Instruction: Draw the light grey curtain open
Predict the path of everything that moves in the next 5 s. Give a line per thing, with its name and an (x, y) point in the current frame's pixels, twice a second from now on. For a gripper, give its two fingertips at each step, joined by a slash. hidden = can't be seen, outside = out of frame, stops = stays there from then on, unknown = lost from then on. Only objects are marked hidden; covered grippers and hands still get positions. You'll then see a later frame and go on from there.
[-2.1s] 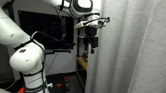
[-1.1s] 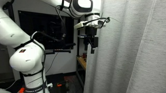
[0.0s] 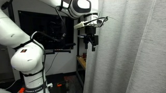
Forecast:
gripper: (93, 51)/(87, 49) (91, 48)/(84, 47) (89, 45)/(81, 44) (86, 44)/(78, 43) (86, 44)/(78, 43) (83, 44)/(75, 43) (85, 41)/(78, 41) (88, 41)/(82, 41) (90, 39)/(84, 40) (92, 38)/(85, 38) (92, 38)/(86, 38)

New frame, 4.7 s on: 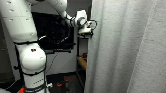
light grey curtain: (127, 47) (127, 47) (127, 47) (128, 47) (130, 47) (132, 48) (136, 49) (140, 50) (145, 51) (150, 56) (155, 59)
gripper: (92, 37)/(86, 38) (92, 38)/(87, 39) (91, 39)/(90, 39) (91, 39)/(91, 39) (95, 39)/(94, 39) (102, 40)/(102, 40) (110, 40)/(110, 40) (124, 40)/(123, 40) (136, 41)/(136, 41) (153, 46)/(152, 46) outside

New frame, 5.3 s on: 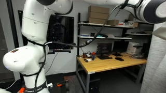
light grey curtain: (158, 59) (159, 65) (161, 70) (154, 65) (148, 60) (147, 57) (147, 55) (148, 53) (152, 53) (149, 54) (149, 55)
gripper: outside outside outside outside (157, 63)/(156, 62) (128, 57)/(127, 56) (116, 67)/(110, 61) (103, 61)/(96, 55) (95, 52)/(88, 48) (95, 47)/(90, 44) (97, 43)/(92, 41)

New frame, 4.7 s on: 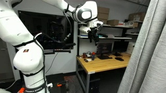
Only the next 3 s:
gripper: (96, 45)/(91, 42) (96, 44)/(91, 42) (92, 46)/(87, 44) (90, 46)/(86, 44) stops

